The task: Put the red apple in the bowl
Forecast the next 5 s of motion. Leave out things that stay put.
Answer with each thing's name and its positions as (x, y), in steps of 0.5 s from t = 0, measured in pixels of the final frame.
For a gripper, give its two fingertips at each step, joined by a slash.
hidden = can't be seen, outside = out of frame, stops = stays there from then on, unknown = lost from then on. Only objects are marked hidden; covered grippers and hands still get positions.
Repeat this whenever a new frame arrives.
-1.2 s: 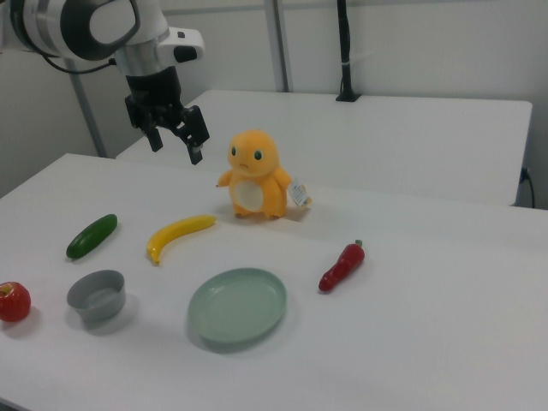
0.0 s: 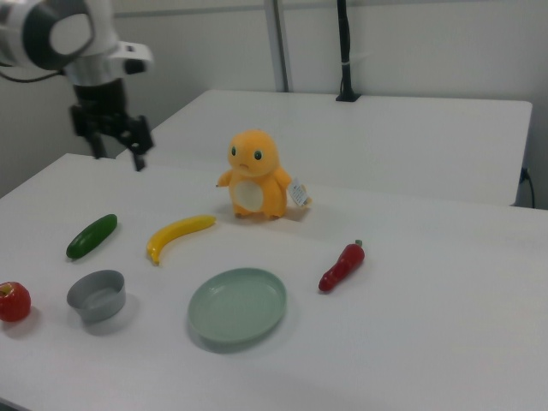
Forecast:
red apple: (11, 302) (11, 302) (11, 302) (11, 302) (13, 302) (15, 301) (32, 289) (50, 276) (68, 263) (83, 279) (93, 292)
gripper: (140, 169)/(102, 158) (46, 198)/(4, 196) (22, 249)/outside (12, 275)/outside (27, 295)/outside (29, 300)/outside (30, 278)/outside (61, 247)/(31, 251) (83, 262)/(52, 265) (98, 277)/(67, 280) (109, 271)/(69, 274)

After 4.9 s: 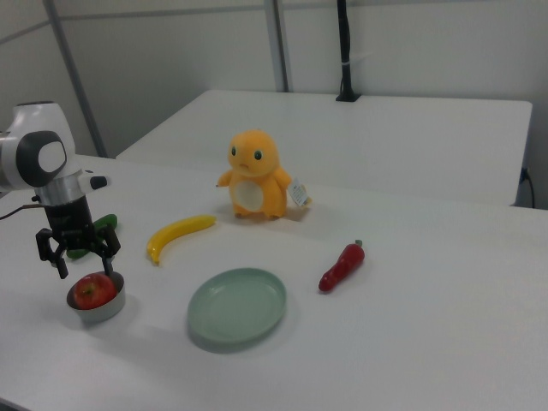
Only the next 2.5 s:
gripper: (110, 274)/(68, 278) (113, 245)/(75, 245) (158, 187)/(126, 179) (178, 190)/(143, 179) (180, 184)/(146, 171) (185, 184)/(150, 172)

